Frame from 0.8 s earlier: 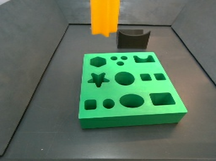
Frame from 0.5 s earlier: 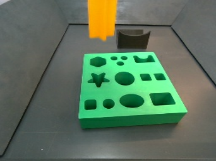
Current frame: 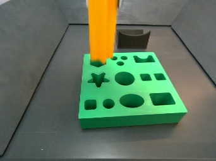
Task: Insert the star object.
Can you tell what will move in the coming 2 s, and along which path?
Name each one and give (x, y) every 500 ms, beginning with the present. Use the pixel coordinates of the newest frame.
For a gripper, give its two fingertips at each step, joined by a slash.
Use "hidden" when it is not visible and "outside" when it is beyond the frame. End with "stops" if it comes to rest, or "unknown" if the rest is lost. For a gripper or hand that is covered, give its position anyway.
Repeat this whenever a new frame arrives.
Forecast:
orange star peg: (102, 27) (101, 42) (99, 51) (101, 54) (98, 63)
gripper: (114, 7)/(94, 7) (112, 31)/(94, 31) (109, 40)/(92, 39) (110, 43)/(93, 40) (109, 54)/(93, 50)

